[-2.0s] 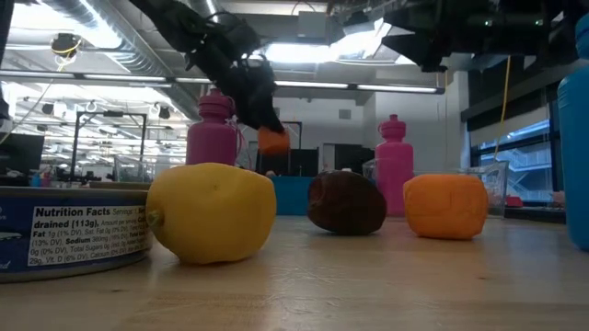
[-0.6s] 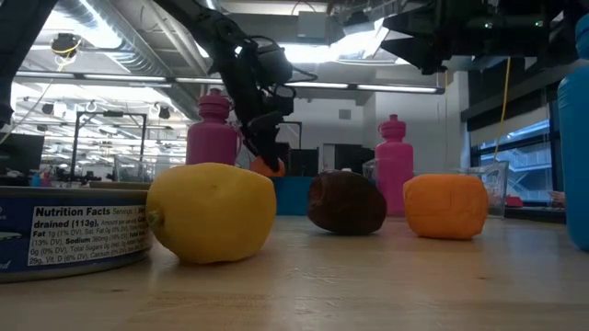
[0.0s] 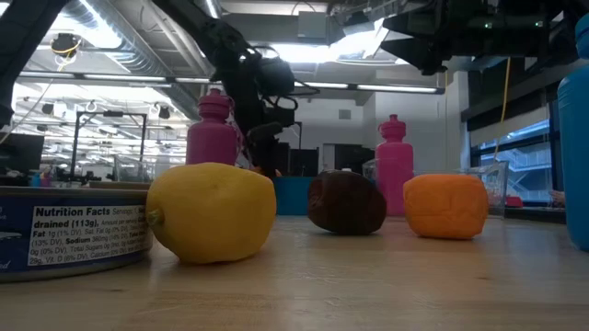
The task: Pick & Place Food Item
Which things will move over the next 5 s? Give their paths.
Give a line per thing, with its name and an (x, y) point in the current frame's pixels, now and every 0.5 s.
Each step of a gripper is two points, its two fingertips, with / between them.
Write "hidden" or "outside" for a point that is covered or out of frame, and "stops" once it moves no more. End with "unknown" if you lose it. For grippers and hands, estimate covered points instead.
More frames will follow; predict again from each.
robot's left gripper: (265, 178)/(269, 179) (264, 183)/(269, 184) (262, 183)/(270, 185) (269, 173)/(279, 174) (278, 147)/(289, 150) (280, 144)/(292, 146) (286, 86)/(297, 78) (244, 49)/(250, 30) (213, 67)/(211, 44) (190, 67)/(179, 44) (199, 61)/(193, 35)

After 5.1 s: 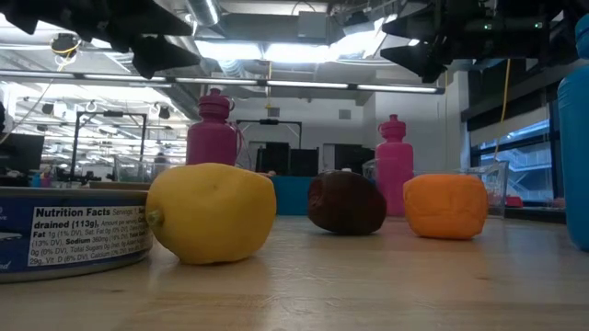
dark pink water bottle: (212, 156) (212, 156) (212, 156) (212, 156) (212, 156) (212, 156) (212, 156) (212, 156) (212, 156) (218, 146) (227, 121)
robot's left gripper: (201, 63)/(195, 39) (200, 74)/(204, 62) (210, 89)/(215, 77) (218, 99)/(223, 86) (218, 101)/(223, 89) (218, 101)/(222, 93) (218, 100)/(221, 94) (219, 98)/(221, 95) (219, 97)/(220, 96) (224, 85)/(225, 84) (231, 62)/(231, 60)

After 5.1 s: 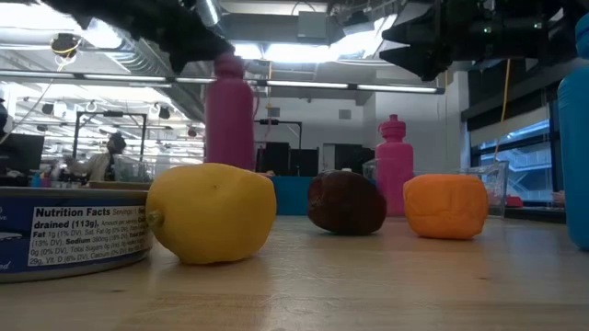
dark pink water bottle: (229, 116) (252, 112) (260, 107) (267, 101) (270, 99) stops
robot's left gripper: (234, 55)/(234, 53) (261, 55)/(261, 54) (271, 44)/(272, 42) (272, 43)/(272, 41) (273, 39)/(274, 37) (273, 38)/(274, 36) (274, 37)/(274, 36) (274, 37)/(274, 35) (274, 37)/(274, 35) (274, 38)/(276, 28) (271, 35)/(275, 23)
robot's right gripper: (380, 34)/(378, 55) (362, 20)/(356, 44) (322, 39)/(320, 61) (289, 40)/(288, 62) (278, 41)/(280, 63) (268, 37)/(272, 59) (268, 39)/(272, 61) (268, 42)/(272, 58) (269, 44)/(272, 56) (269, 45)/(272, 58) (270, 48)/(272, 60)

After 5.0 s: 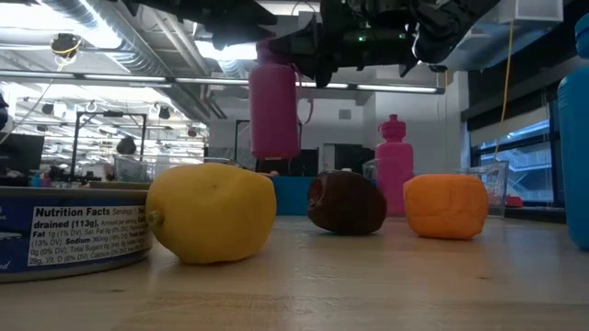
dark pink water bottle: (274, 99) (297, 76) (328, 53) (385, 38) (425, 49) (444, 90) (442, 106) (436, 112) (422, 133) (415, 151) (413, 163)
robot's left gripper: (271, 35)/(275, 23) (254, 28)/(257, 16) (249, 43)/(253, 31) (239, 70)/(242, 58) (235, 71)/(237, 59) (235, 68)/(236, 54) (235, 67)/(236, 53) (235, 68)/(236, 54) (235, 68)/(236, 54) (236, 75)/(237, 62) (242, 78)/(243, 66)
robot's right gripper: (270, 48)/(272, 60) (276, 34)/(279, 46) (327, 1)/(329, 12) outside (410, 11)/(415, 17) (429, 51)/(436, 56) (430, 68)/(440, 72) (425, 77)/(435, 80) (408, 100)/(418, 102) (399, 122)/(409, 123) (396, 136)/(406, 137)

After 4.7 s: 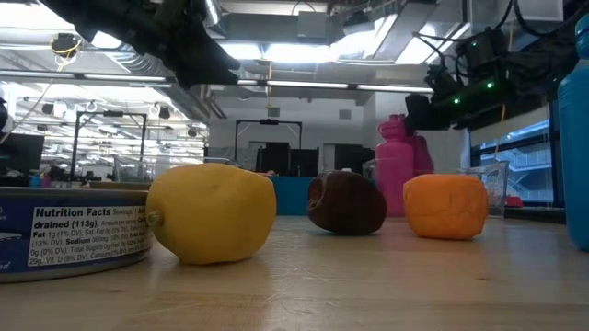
dark pink water bottle: (412, 158) (413, 166) (416, 167) (419, 167) (421, 167) stops
robot's left gripper: (238, 81)/(240, 69) (242, 78)/(243, 65) (242, 78)/(243, 65) (242, 78)/(243, 65) (242, 78)/(243, 65) (242, 78)/(243, 65) (242, 77)/(243, 65) (242, 77)/(243, 65) (242, 78)/(243, 65) (234, 91)/(235, 79) (228, 101)/(228, 91)
robot's right gripper: (397, 129)/(408, 130) (395, 138)/(406, 139) (394, 139)/(405, 140) (392, 141)/(407, 142) (392, 140)/(407, 141) (395, 130)/(410, 132) (398, 121)/(413, 123) (406, 101)/(421, 105) (399, 45)/(407, 54) (391, 19)/(390, 37) (376, 4)/(373, 26)

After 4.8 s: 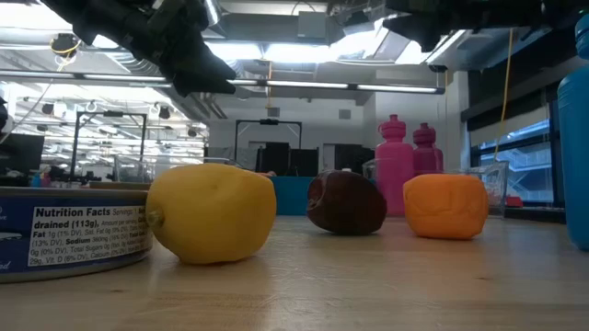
tan can: (135, 207) (135, 207) (135, 207) (135, 207) (135, 207) (145, 207) (154, 207) (165, 207) (175, 207) hidden hidden
robot's left gripper: (234, 92)/(234, 79) (234, 98)/(231, 85) (184, 133)/(178, 128) (144, 145)/(140, 142) (120, 179)/(108, 187) (126, 188)/(115, 200) (132, 187)/(122, 204) (133, 190)/(124, 206) (129, 196)/(127, 200) (130, 198)/(130, 198) (141, 185)/(141, 185)
robot's right gripper: (384, 4)/(381, 24) (363, 11)/(358, 35) (354, 12)/(350, 36) (342, 36)/(339, 56) (342, 38)/(339, 54) (341, 43)/(339, 58) stops

